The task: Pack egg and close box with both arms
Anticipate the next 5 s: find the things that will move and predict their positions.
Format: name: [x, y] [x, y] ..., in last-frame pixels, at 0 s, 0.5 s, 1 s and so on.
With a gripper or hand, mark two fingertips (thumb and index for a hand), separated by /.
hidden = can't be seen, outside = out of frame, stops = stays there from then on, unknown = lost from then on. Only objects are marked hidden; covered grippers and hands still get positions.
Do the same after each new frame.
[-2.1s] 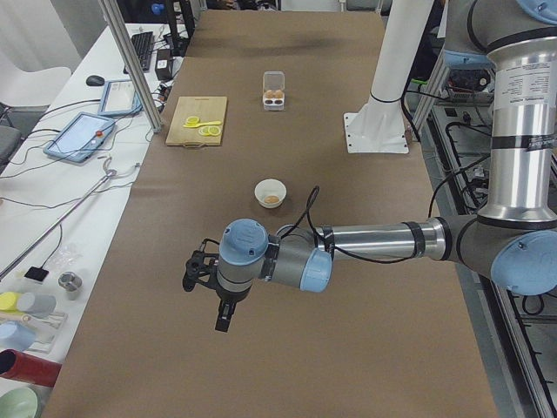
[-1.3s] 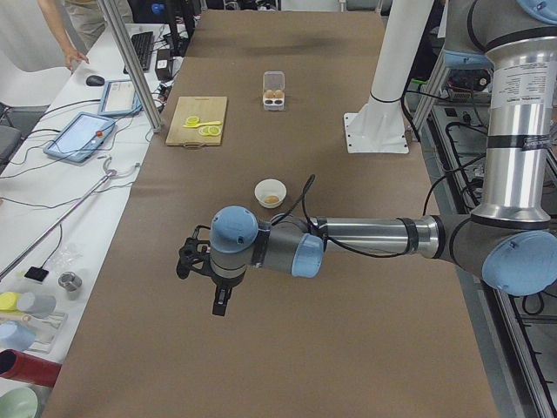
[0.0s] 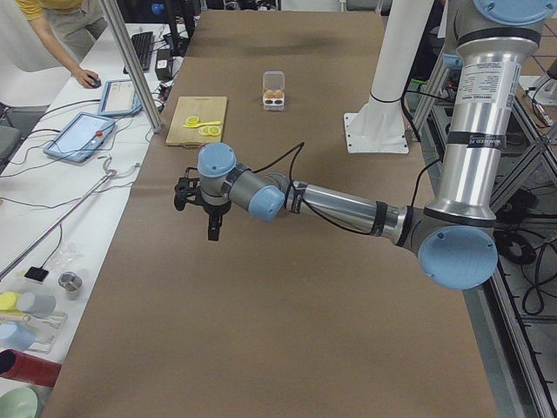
robot's left gripper: [215, 237]/[219, 211] [223, 218]/[226, 194] [230, 202]/[232, 180] [238, 191]/[239, 169] [247, 191]/[248, 170] [254, 197]/[254, 177] [260, 202]/[261, 182] [262, 198]/[264, 179] [267, 202]/[268, 183] stops

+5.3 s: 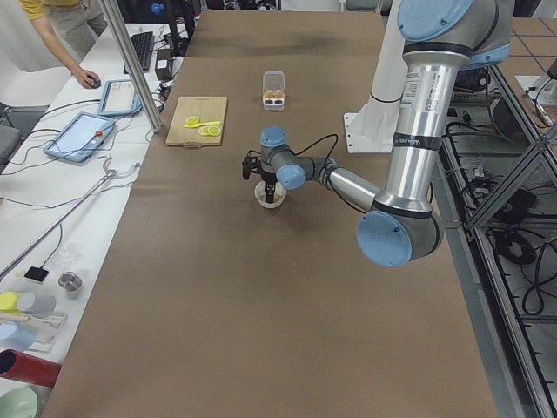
brown egg: [272, 199] [272, 199] [272, 199] [273, 196] [273, 182] [272, 161] [267, 138] [268, 126] [270, 115] [274, 105] [278, 95]
human hand: [97, 78]/[92, 88] [97, 78]/[92, 88] [97, 78]/[92, 88] [97, 78]/[92, 88] [97, 78]/[92, 88] [97, 78]/[91, 87] [89, 34]/[91, 41] [92, 21]/[93, 27] [97, 14]/[96, 19] [111, 7]/[109, 11] [138, 2]/[136, 5]
robot's left gripper: [270, 203]/[271, 187] [270, 203]/[271, 190] [272, 203]/[272, 192] [273, 201]/[274, 192] [274, 193]/[275, 183] [269, 168]/[270, 158] [265, 146]/[266, 136] [262, 127]/[263, 118] [266, 117]/[267, 108] [272, 111]/[274, 102] [276, 100]/[278, 91]

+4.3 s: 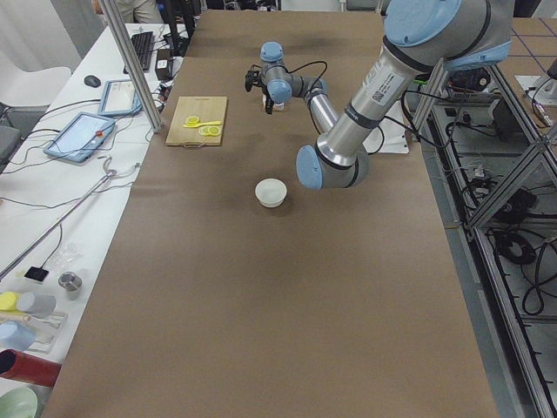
brown egg: [272, 108] [278, 98] [277, 91] [276, 90] [276, 93] [277, 96] [278, 99] stops
human hand: [100, 9]/[98, 13] [134, 2]/[132, 6] outside outside outside outside outside outside outside outside outside
robot's left gripper: [269, 114]/[271, 106] [276, 103]/[278, 94] [275, 95]/[277, 87] [273, 92]/[275, 84] [270, 98]/[272, 89] [270, 102]/[272, 93] [274, 101]/[276, 93] [277, 99]/[279, 91] [276, 101]/[278, 92] [276, 103]/[278, 93] [275, 102]/[278, 89]

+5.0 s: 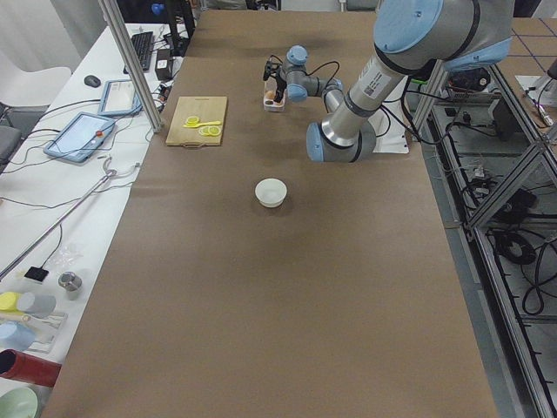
robot's left gripper: [275, 101]/[278, 88] [275, 92]/[278, 76] [264, 94]/[269, 79] [249, 111]/[256, 96] [228, 138]/[239, 123] [215, 173]/[229, 158] [213, 220]/[229, 203] [208, 265]/[226, 245] [212, 298]/[230, 275] [212, 316]/[230, 291] [212, 326]/[230, 299]
robot's right gripper: [267, 10]/[266, 2] [267, 10]/[266, 2] [267, 10]/[266, 3] [266, 11]/[265, 3] [265, 14]/[264, 8] [264, 22]/[264, 18] [264, 32]/[263, 29] [264, 45]/[262, 43] [265, 59]/[262, 58] [269, 69]/[266, 68] [273, 78]/[269, 78]

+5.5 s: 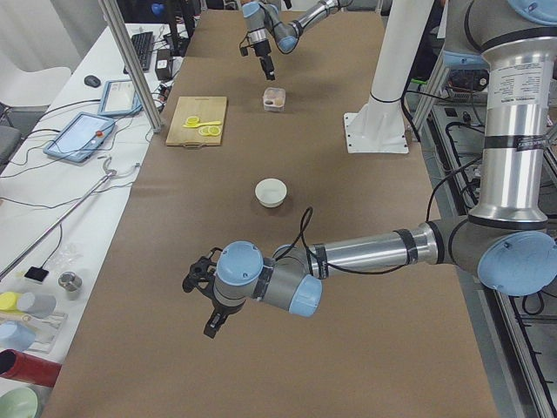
robot's left gripper: [214, 329]/[232, 300] [216, 330]/[233, 302] [216, 332]/[233, 303] [217, 334]/[233, 304] [217, 335]/[233, 304] [218, 333]/[234, 302] [221, 334]/[235, 303] [229, 338]/[242, 305] [242, 336]/[253, 302] stops
robot's right gripper: [274, 81]/[270, 80] [273, 81]/[269, 80] [264, 72]/[261, 71] [248, 51]/[248, 50] [240, 32]/[241, 30] [243, 17]/[243, 11] [252, 10]/[252, 3] [254, 10]/[254, 3] [257, 11]/[257, 3] [266, 10]/[266, 3] [266, 9]/[266, 1]

